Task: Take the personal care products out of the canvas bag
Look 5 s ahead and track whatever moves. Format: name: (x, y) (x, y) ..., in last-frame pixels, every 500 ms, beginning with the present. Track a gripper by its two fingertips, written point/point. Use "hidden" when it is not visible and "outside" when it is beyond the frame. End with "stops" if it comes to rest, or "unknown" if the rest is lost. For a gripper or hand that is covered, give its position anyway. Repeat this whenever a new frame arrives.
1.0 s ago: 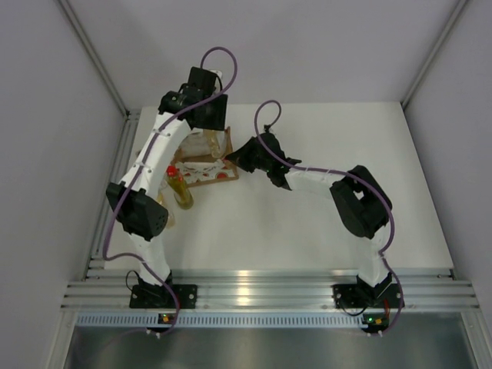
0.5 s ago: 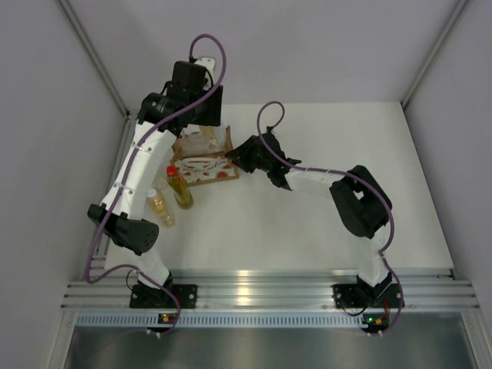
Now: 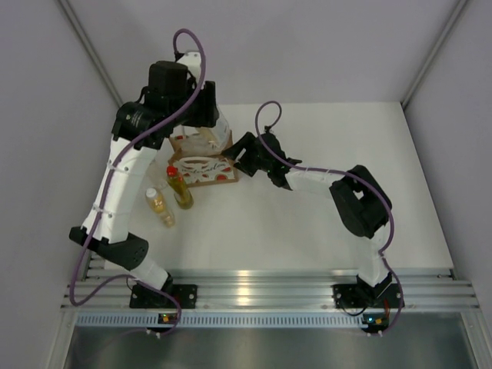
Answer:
clear bottle of amber liquid with white cap: (214, 128) (214, 146) (221, 175) (220, 206) (215, 222) (215, 220) (216, 217) stops
left gripper: (197, 124)/(214, 125) (198, 138)/(214, 137) (211, 165)/(228, 165) (211, 198)/(228, 200) (206, 212)/(223, 215) (206, 211)/(224, 213) (202, 202)/(224, 203) (196, 185)/(222, 184) (147, 164)/(172, 187) (113, 194)/(142, 222) (107, 214)/(138, 239)
right gripper: (221, 153)/(234, 165) (231, 145)/(245, 156) (252, 128)/(269, 138) (286, 139)/(310, 152) (301, 152)/(325, 165) (302, 155)/(326, 168) (304, 158)/(327, 170) (312, 161)/(332, 174) (352, 188)/(369, 196) (379, 211)/(396, 217) (379, 220)/(397, 226)

